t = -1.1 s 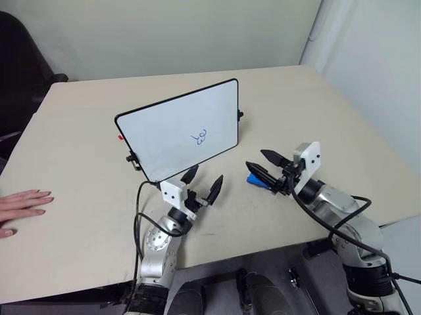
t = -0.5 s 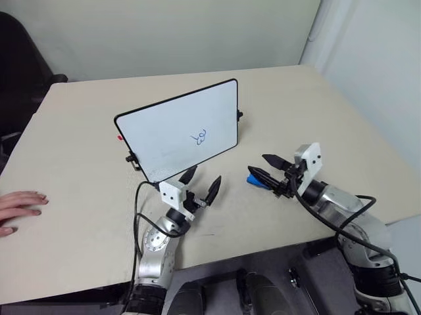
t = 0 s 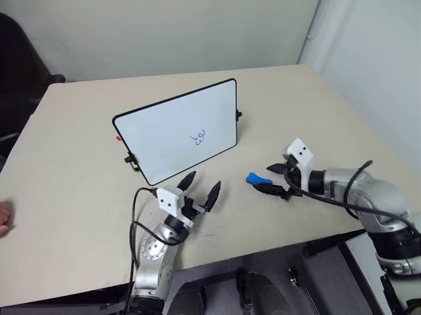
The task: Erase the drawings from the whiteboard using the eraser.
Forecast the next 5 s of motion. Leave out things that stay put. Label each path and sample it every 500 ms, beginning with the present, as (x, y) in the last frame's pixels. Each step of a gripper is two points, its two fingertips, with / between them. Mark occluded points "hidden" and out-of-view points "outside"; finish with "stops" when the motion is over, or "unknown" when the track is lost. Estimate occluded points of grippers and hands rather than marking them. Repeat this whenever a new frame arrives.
blue bone-shaped eraser: (259, 180) (260, 181) (253, 174) (232, 155) (210, 136) (206, 139) (201, 150) (200, 137) (198, 127) (190, 152) (195, 134)
left gripper: (196, 171)/(220, 180) (194, 172)/(219, 182) (192, 173)/(218, 183) (191, 172)/(216, 182) stops
right gripper: (252, 185)/(266, 168) (254, 187)/(265, 175) (249, 180)/(257, 171) (227, 160)/(235, 153) (205, 140)/(213, 135) (201, 142)/(209, 137) (198, 154)/(205, 147) (196, 141)/(203, 135) (194, 131)/(202, 124) (188, 156)/(194, 149) (191, 138)/(198, 132)

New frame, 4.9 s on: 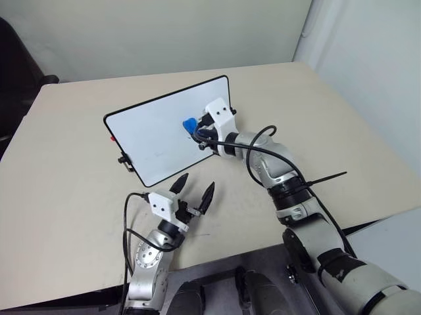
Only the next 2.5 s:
blue bone-shaped eraser: (194, 129) (197, 151) (199, 121) (245, 132) (259, 180) (261, 186)
right gripper: (191, 134)/(198, 127) (193, 155)/(199, 148) (197, 127)/(203, 120) (239, 136)/(249, 131) (254, 184)/(262, 177) (243, 155)/(264, 140)

